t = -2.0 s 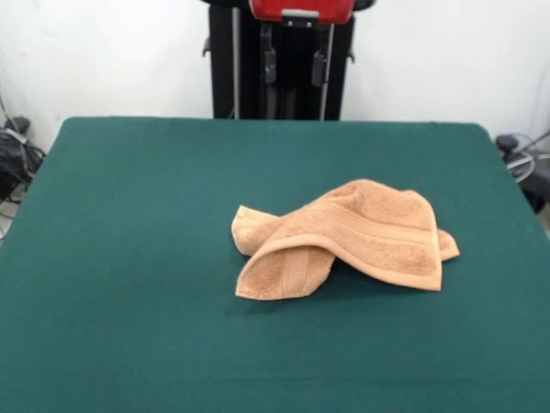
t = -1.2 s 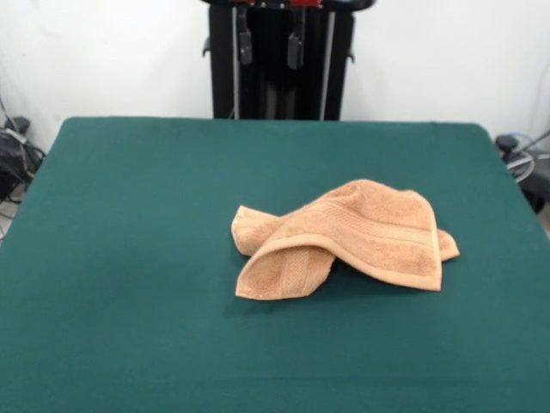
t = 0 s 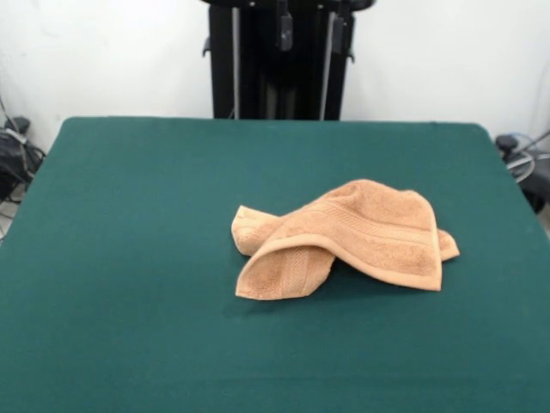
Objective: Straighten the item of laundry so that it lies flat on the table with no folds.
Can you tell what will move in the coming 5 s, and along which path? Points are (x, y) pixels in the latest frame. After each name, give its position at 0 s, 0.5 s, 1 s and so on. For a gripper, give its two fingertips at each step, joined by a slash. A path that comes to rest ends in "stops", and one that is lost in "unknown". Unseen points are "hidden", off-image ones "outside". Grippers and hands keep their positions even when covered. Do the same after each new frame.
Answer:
gripper: (332, 50)/(293, 49) (300, 78)/(263, 77) (289, 118)/(255, 117) (296, 132)/(265, 133) (302, 134)/(271, 135) (306, 132)/(276, 134) (318, 126)/(288, 128) (335, 126)/(305, 129) (354, 124)/(323, 128) (364, 124)/(335, 129) (371, 128)/(341, 134)

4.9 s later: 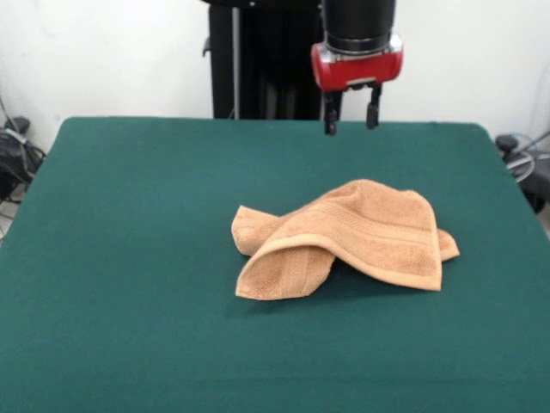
gripper: (369, 126)/(339, 132) (369, 135)/(340, 142) (367, 145)/(337, 151) (366, 141)/(335, 147) (354, 131)/(322, 137) (335, 114)/(305, 120) (331, 109)/(301, 115) (338, 109)/(309, 115) (342, 111)/(312, 117) (346, 116)/(315, 122) (363, 134)/(331, 141)

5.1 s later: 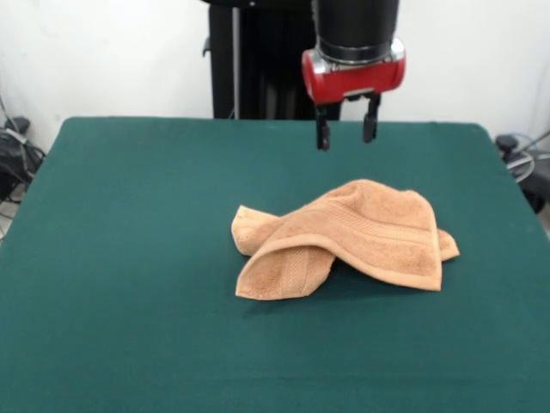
gripper: (366, 141)/(334, 148) (368, 162)/(335, 169) (367, 172)/(332, 179) (371, 183)/(336, 191) (374, 191)/(340, 200) (375, 196)/(342, 204) (375, 197)/(343, 205) (374, 198)/(341, 207) (365, 203)/(331, 211) (359, 206)/(325, 214) (359, 205)/(324, 213)

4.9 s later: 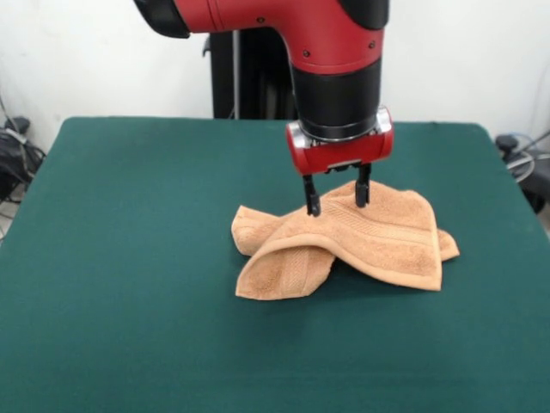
gripper: (359, 205)/(324, 213) (359, 204)/(325, 212) (359, 204)/(325, 212) (359, 204)/(324, 212) (359, 204)/(324, 212) (360, 206)/(325, 214) (360, 204)/(325, 212) (355, 189)/(318, 197) (354, 185)/(316, 192) (354, 191)/(318, 198) (356, 199)/(321, 206)

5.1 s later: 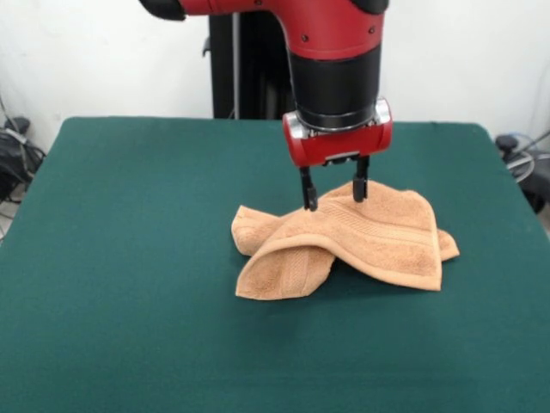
gripper: (357, 200)/(322, 208) (359, 206)/(326, 215) (355, 213)/(323, 222) (354, 217)/(322, 225) (354, 222)/(321, 230) (354, 227)/(322, 235) (354, 227)/(322, 235) (354, 227)/(322, 235) (349, 227)/(317, 235) (337, 227)/(305, 235) (324, 226)/(291, 233)

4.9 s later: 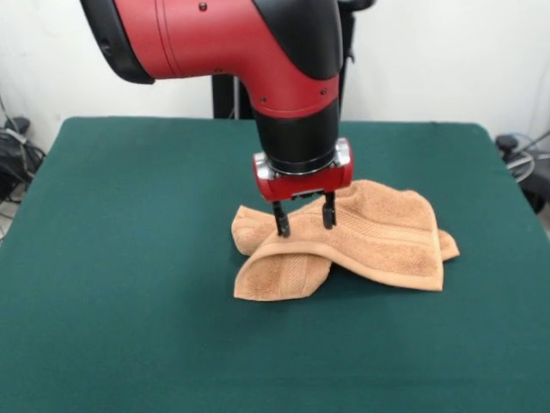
gripper: (327, 227)/(294, 234) (322, 226)/(289, 233) (323, 226)/(289, 233) (323, 229)/(290, 236) (322, 233)/(288, 240) (316, 234)/(282, 241) stops

